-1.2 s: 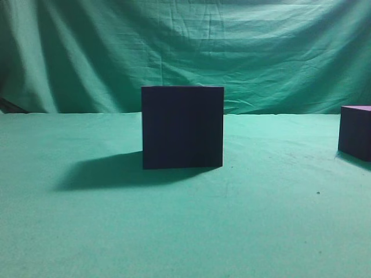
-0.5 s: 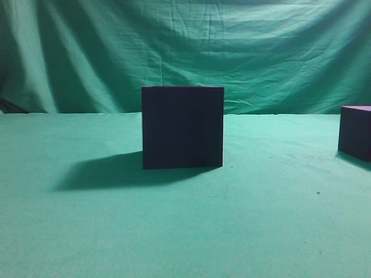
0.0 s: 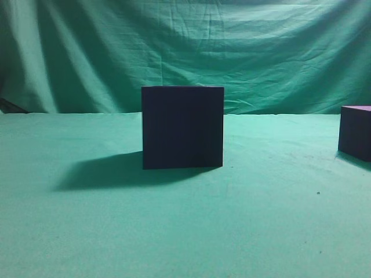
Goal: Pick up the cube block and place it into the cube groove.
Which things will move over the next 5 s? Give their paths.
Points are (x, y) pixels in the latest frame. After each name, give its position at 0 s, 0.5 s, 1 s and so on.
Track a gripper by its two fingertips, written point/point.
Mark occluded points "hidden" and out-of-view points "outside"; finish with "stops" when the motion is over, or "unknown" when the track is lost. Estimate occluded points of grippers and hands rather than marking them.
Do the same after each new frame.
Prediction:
small purple cube block: (366, 133) (366, 133) (366, 133) (366, 133) (366, 133) (366, 133) (356, 113) (303, 45) (207, 36) (199, 49) (190, 63)
robot gripper: outside outside outside outside (358, 75)/(370, 75) (352, 107)/(370, 107) (341, 106)/(367, 105) (277, 39)/(331, 38) (178, 23)/(239, 25) (170, 38)/(229, 39) (161, 52)/(219, 52)

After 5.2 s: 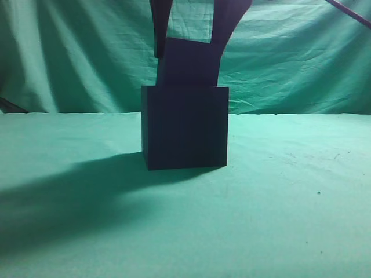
small purple cube block: (188, 67) (191, 77) hidden hidden hidden hidden hidden hidden hidden hidden hidden
robot gripper: (159, 57)/(216, 57) (162, 65)/(217, 63) outside outside outside outside outside outside outside outside outside

